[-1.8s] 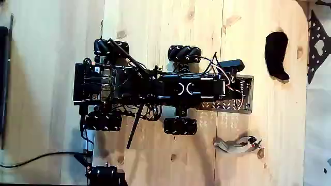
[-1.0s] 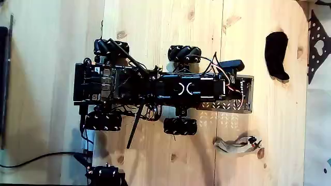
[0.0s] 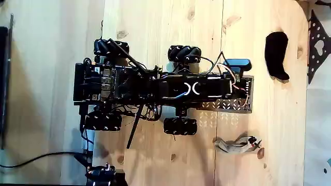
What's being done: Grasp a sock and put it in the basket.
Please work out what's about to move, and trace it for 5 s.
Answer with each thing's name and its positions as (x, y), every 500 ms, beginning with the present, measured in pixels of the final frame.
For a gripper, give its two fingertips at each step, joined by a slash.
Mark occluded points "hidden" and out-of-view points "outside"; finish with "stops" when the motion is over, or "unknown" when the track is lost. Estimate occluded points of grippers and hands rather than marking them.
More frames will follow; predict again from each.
gripper: (244, 90)/(244, 90) (268, 83)/(268, 83) (290, 87)/(290, 87) (306, 93)/(306, 93) (309, 71)/(310, 70) (300, 71)/(301, 71) (278, 67)/(284, 62) (275, 60)/(297, 45) (274, 59)/(291, 50) (272, 64)/(291, 58) (263, 68)/(274, 65)

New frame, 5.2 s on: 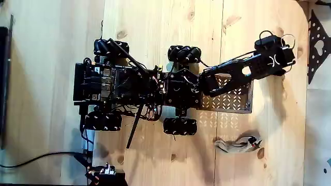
black sock: (275, 56) (290, 43) (316, 38) (314, 66) (291, 91) (277, 93) (265, 95) (256, 98) (250, 98) (247, 98) (242, 97)
gripper: (265, 66)/(267, 65) (282, 44)/(283, 43) (307, 39)/(308, 38) (310, 69)/(311, 70) (278, 89)/(279, 89) (263, 94)/(264, 94) (253, 96)/(254, 96) (248, 99)/(249, 99) (249, 96)/(250, 96) (245, 99)/(247, 99) (235, 101)/(246, 102)

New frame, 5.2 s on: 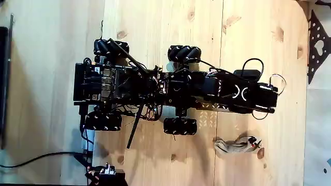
gripper: (235, 101)/(250, 101) (256, 106)/(257, 106) (267, 102)/(267, 102) (259, 99)/(259, 99) (245, 98)/(246, 98) (233, 99)/(233, 99) (237, 101)/(238, 101) (237, 100)/(237, 100) stops

